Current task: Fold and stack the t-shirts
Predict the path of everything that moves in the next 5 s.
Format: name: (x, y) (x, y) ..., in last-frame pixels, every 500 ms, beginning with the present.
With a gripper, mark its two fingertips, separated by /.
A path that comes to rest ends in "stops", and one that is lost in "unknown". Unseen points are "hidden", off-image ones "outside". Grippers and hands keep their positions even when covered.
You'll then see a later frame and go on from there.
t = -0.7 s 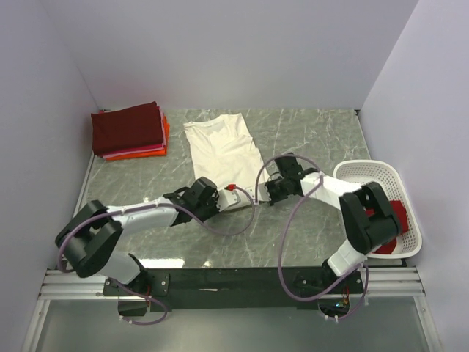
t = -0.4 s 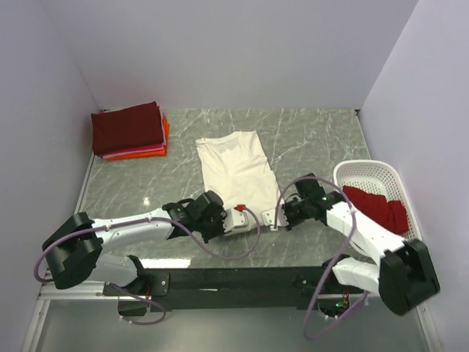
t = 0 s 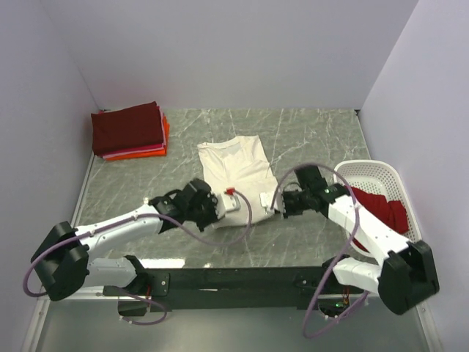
white t-shirt: (238, 180) (237, 169) (235, 161) (234, 159) (234, 159) (236, 160) (235, 160) (212, 155) (190, 142) (170, 124) (160, 110)
robot's left gripper: (218, 221)/(218, 221) (209, 158)/(209, 158) (202, 146)/(202, 146) (181, 126)/(203, 129) (195, 166)/(209, 160) (207, 159)/(214, 154) (215, 163)/(215, 163) (192, 144)/(192, 144) (174, 130)/(174, 130) (160, 106)/(160, 106) (150, 95)/(150, 95)
robot's right gripper: (277, 208)/(277, 208) (260, 146)/(260, 146) (254, 133)/(254, 133) (252, 121)/(265, 111) (263, 168)/(271, 156) (267, 173)/(274, 162) (273, 170)/(280, 160) stops

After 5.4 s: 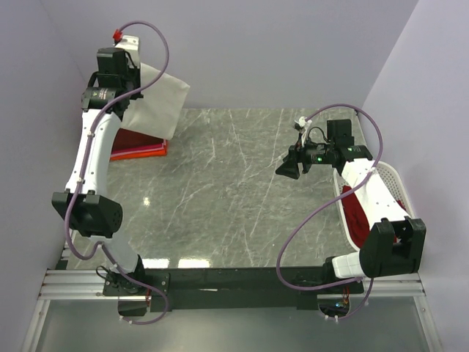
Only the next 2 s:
white t-shirt: (152, 101) (141, 105) (131, 113) (124, 121) (122, 124)
robot's left gripper: (134, 86)/(134, 86) (123, 90)/(123, 90) (109, 97)/(109, 97) (94, 110)/(101, 108) (75, 95)/(99, 82)

